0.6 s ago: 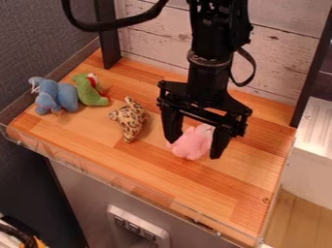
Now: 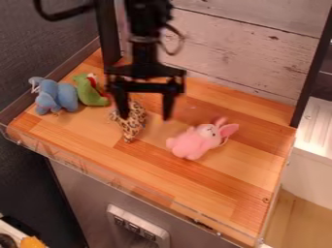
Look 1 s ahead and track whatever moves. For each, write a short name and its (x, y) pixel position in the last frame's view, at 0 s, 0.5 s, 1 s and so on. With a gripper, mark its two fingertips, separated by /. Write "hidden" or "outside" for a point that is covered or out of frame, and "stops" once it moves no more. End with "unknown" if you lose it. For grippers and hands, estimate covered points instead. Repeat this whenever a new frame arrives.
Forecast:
green plush dinosaur: (91, 91) (90, 84) (89, 71)
black robot gripper: (124, 118)/(166, 119) (99, 100)/(136, 99) (87, 87)/(118, 88)

